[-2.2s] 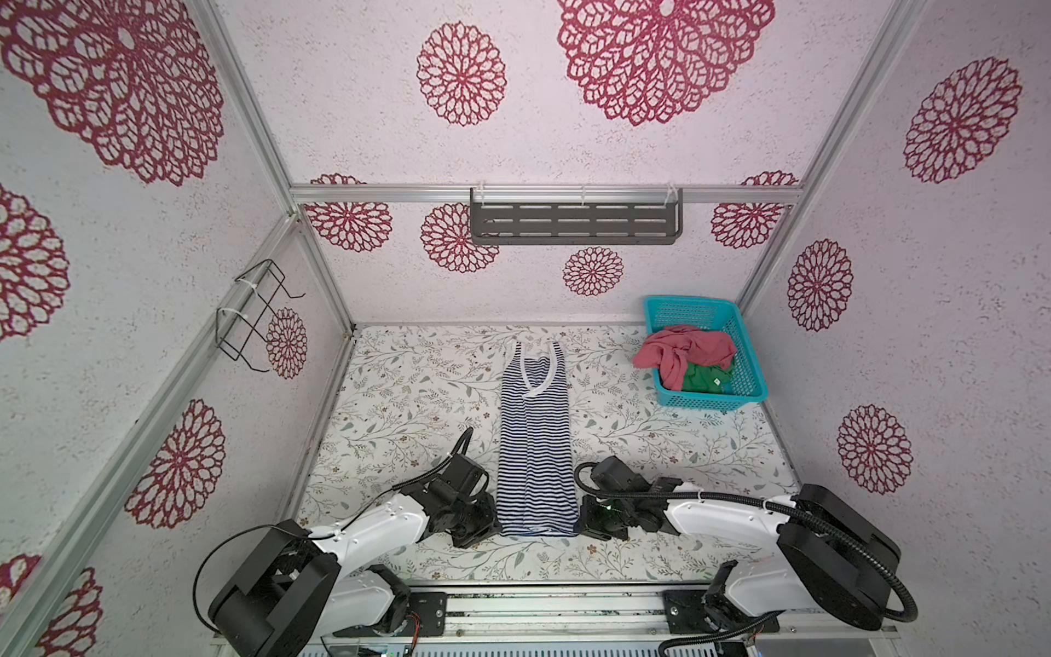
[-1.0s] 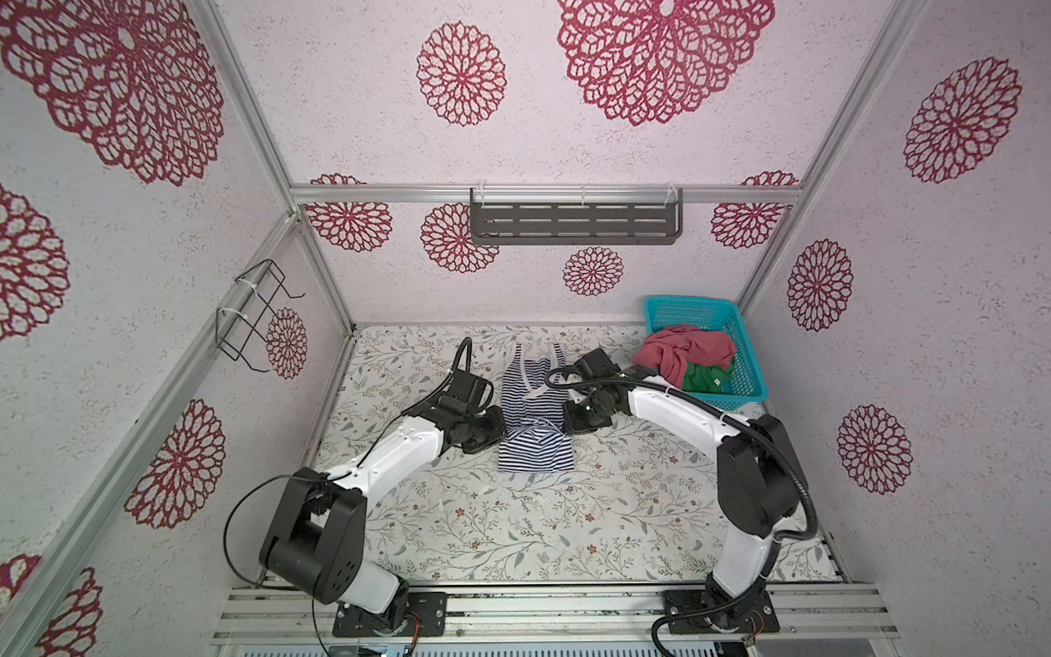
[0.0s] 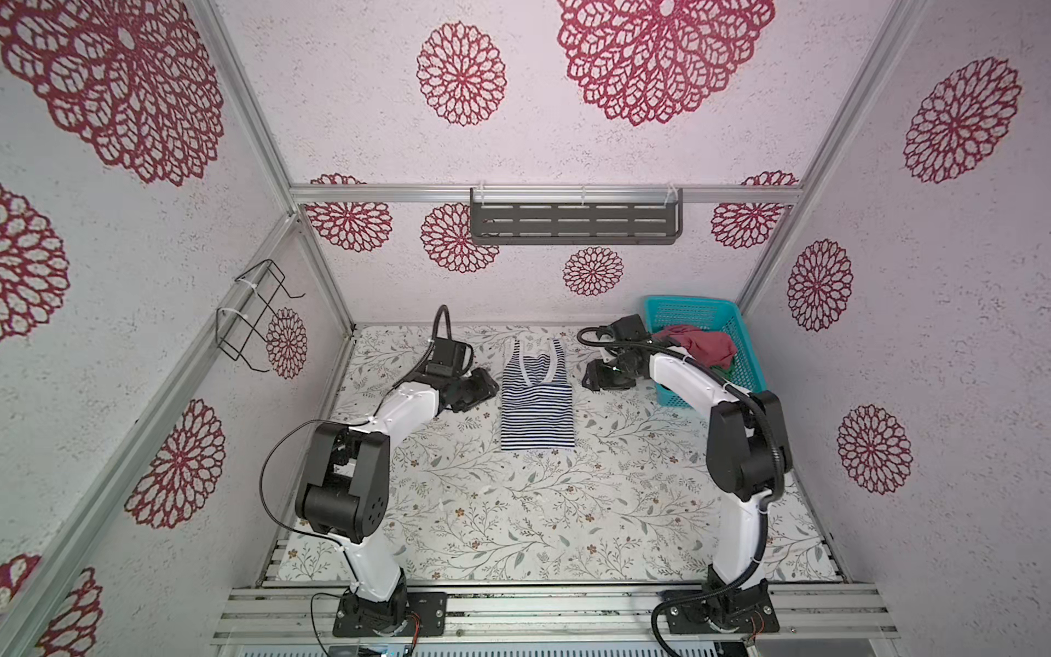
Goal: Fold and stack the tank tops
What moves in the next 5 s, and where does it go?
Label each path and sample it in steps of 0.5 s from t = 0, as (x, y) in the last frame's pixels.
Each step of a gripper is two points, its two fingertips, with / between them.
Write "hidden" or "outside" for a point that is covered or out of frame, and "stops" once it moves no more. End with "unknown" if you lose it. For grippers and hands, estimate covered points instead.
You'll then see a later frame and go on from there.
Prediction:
navy and white striped tank top: (537, 402) (536, 405) (534, 433) (534, 447) stops
robot's left gripper: (485, 396)/(499, 388) (509, 436)/(524, 429) (494, 494)/(510, 486) (487, 439)/(501, 433) (497, 435)/(508, 430) (501, 432)/(502, 432) (493, 431)/(495, 430) (479, 458)/(499, 447) (492, 511)/(508, 497) (500, 511)/(512, 499) (500, 510)/(508, 502)
robot's right gripper: (582, 384)/(599, 384) (554, 423)/(561, 423) (557, 484)/(569, 483) (562, 432)/(574, 432) (560, 430)/(571, 430) (561, 430)/(563, 430) (552, 420)/(562, 421) (574, 441)/(592, 443) (574, 491)/(588, 495) (567, 488)/(579, 493) (566, 489)/(574, 492)

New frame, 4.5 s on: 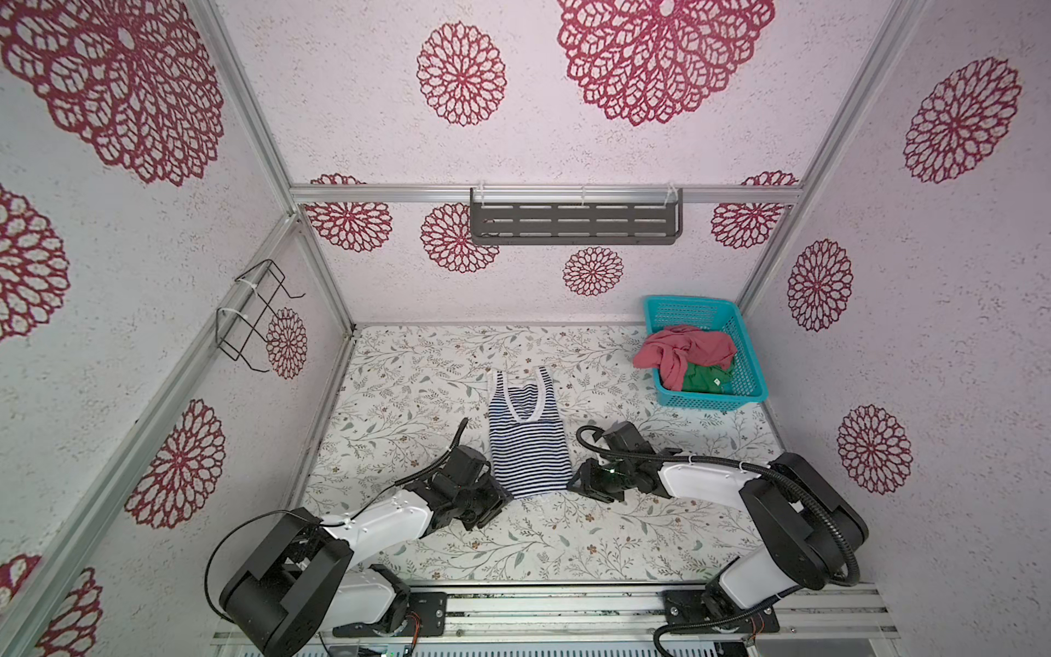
navy and white striped tank top: (530, 442) (530, 442) (530, 442) (527, 441) (522, 433) (517, 417) (511, 410) (508, 402) stops
robot's left gripper: (500, 511)/(512, 499) (499, 511)/(508, 503) (499, 505)/(504, 501) (494, 505)/(494, 504) (482, 476)/(483, 476) (468, 432)/(469, 431) (469, 387)/(470, 387) (480, 375)/(480, 375) (447, 366)/(466, 357) (477, 398)/(494, 390) (480, 366)/(501, 360)
robot's right gripper: (567, 488)/(578, 493) (566, 489)/(574, 492) (566, 490)/(572, 492) (566, 494)/(567, 494) (563, 474)/(564, 474) (552, 429)/(553, 429) (548, 394)/(549, 394) (551, 384)/(552, 384) (561, 372)/(575, 372) (528, 383)/(535, 384) (537, 382)/(553, 382)

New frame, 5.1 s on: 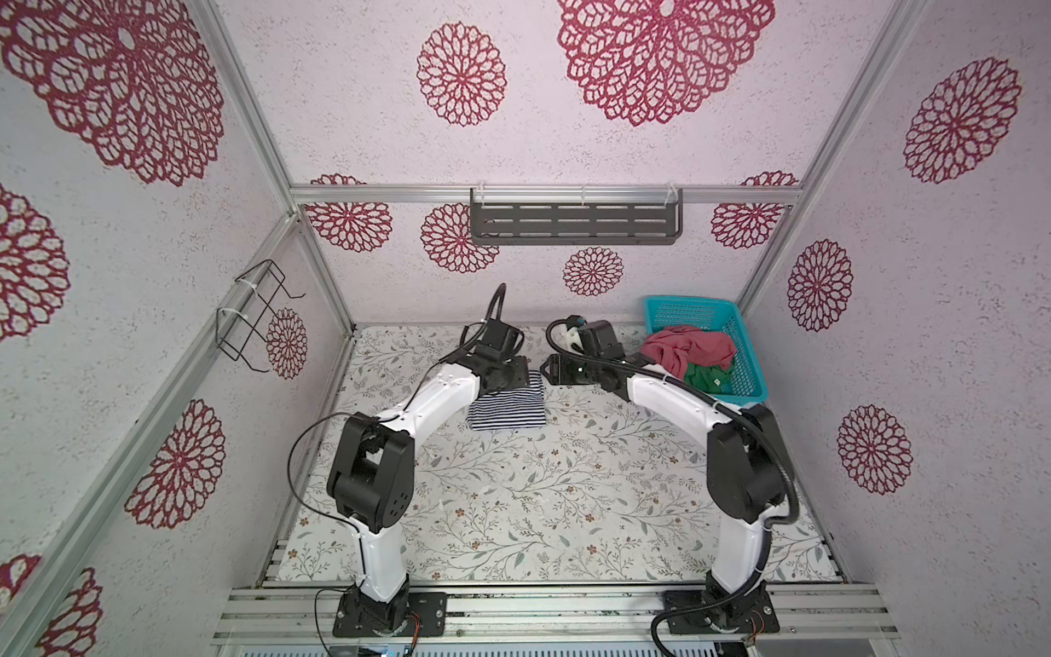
navy and white striped tank top: (507, 399) (507, 399) (450, 384) (433, 381) stops
coral red tank top: (683, 351) (683, 351) (683, 351) (683, 351) (679, 351) (678, 338) (593, 357) (564, 378) (555, 396) (548, 410) (539, 422)
robot's left gripper: (501, 377)/(524, 373) (501, 412)/(522, 411) (442, 397)/(462, 394) (422, 392)/(450, 389) (448, 368)/(485, 366) (476, 402)/(508, 395) (477, 394)/(507, 387) (461, 422)/(483, 414) (483, 456)/(502, 449) (504, 441)/(505, 441) (483, 368)/(484, 368)
robot's right gripper: (542, 369)/(561, 369) (579, 386)/(610, 386) (602, 394)/(635, 396) (664, 374)/(700, 382) (671, 355)/(694, 364) (688, 303)/(690, 304) (620, 268)/(622, 268) (590, 335)/(609, 335) (567, 432)/(589, 428) (571, 440)/(573, 440) (619, 362)/(620, 362)

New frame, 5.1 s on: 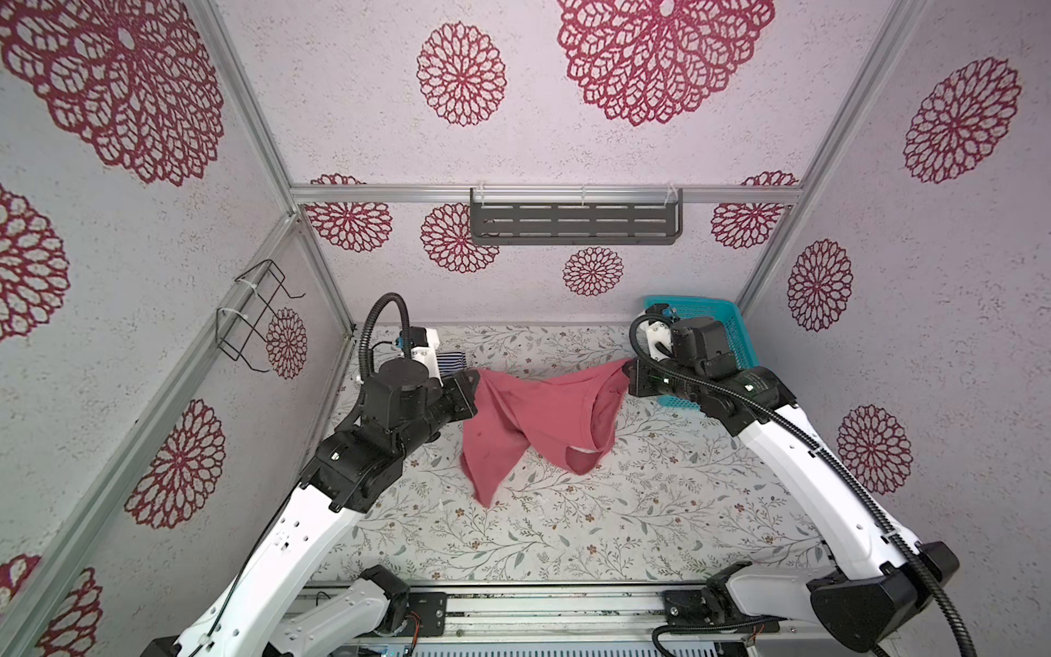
coral red tank top: (537, 424) (556, 435) (549, 432) (544, 424) (546, 415) (547, 414) (552, 421) (563, 429) (573, 434) (580, 439) (583, 440)
robot's left gripper: (477, 375)/(479, 375) (483, 400)/(484, 400) (472, 423)/(473, 422) (466, 440)/(467, 439) (488, 475)/(489, 475) (487, 475)/(487, 475) (479, 470)/(480, 469) (487, 489)/(514, 483) (512, 496)/(534, 493) (506, 502)/(534, 501) (520, 495)/(534, 495)
robot's right gripper: (625, 367)/(626, 367) (631, 347)/(634, 347) (579, 414)/(590, 412) (566, 426)/(574, 426) (580, 413)/(595, 413) (548, 464)/(560, 465) (569, 477)/(570, 477) (623, 489)/(624, 489) (620, 487)/(621, 487) (635, 489)/(636, 490) (650, 488)/(651, 489)

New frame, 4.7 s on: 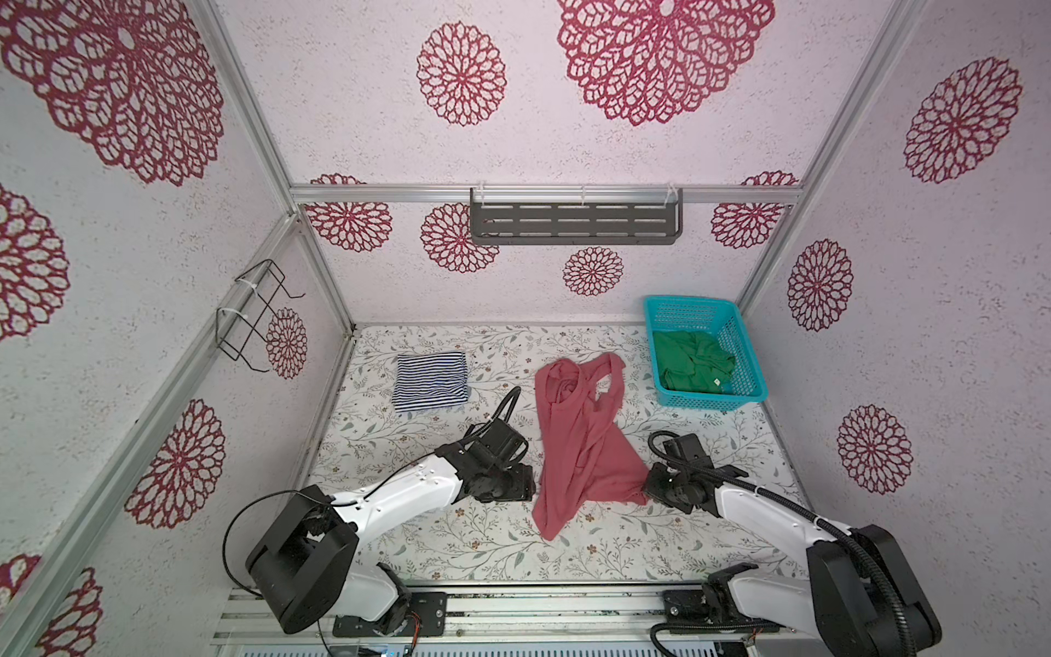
coral red tank top: (583, 440) (583, 440) (583, 440) (582, 439) (570, 378) (550, 404) (534, 339) (535, 328) (521, 439) (529, 455) (537, 435)
robot's left gripper: (507, 492)/(535, 490) (527, 502)/(541, 503) (534, 513)/(546, 515) (537, 507)/(538, 507) (483, 373)/(484, 373) (405, 349)/(406, 349) (441, 285)/(442, 284) (444, 277)/(444, 276) (395, 355)/(396, 355) (440, 372)/(441, 371) (459, 318)/(482, 308)
robot's right gripper: (651, 490)/(652, 491) (649, 488)/(650, 488) (648, 486)/(650, 486) (653, 485)/(654, 486) (657, 358)/(658, 358) (678, 321)/(679, 321) (627, 279)/(628, 279) (634, 277)/(635, 278) (637, 346)/(638, 346) (603, 358)/(604, 358) (585, 320)/(605, 326)

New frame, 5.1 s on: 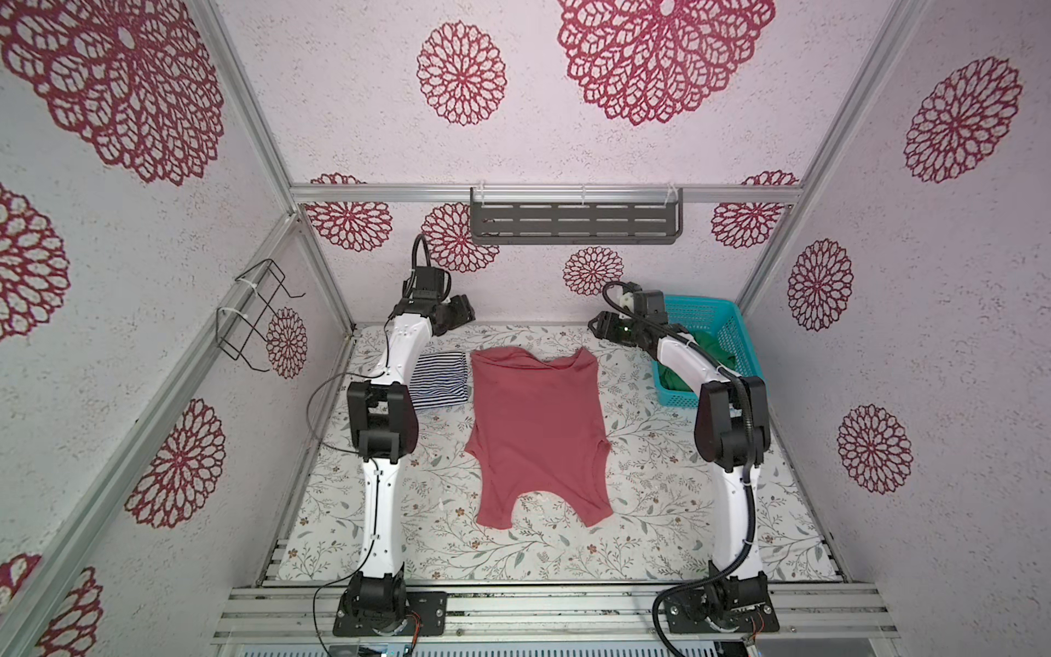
coral red tank top: (539, 430) (539, 430) (537, 434) (534, 440) (533, 445) (535, 444) (535, 432) (535, 432) (534, 442) (525, 473) (525, 473)
robot's left gripper: (454, 321)/(475, 312) (495, 417)/(511, 412) (512, 373)/(526, 369) (509, 369)/(533, 366) (481, 469)/(499, 463) (469, 425)/(484, 420) (470, 394)/(491, 394) (507, 453)/(528, 454) (480, 491)/(501, 489) (470, 477)/(495, 472) (481, 460)/(504, 455)
robot's right gripper: (588, 323)/(607, 329) (583, 403)/(589, 404) (583, 455)/(587, 455) (583, 416)/(592, 415) (594, 406)/(597, 405) (622, 441)/(624, 441) (645, 470)/(653, 471) (614, 440)/(625, 441) (633, 474)/(640, 475) (636, 425)/(644, 426) (597, 430)/(602, 430)

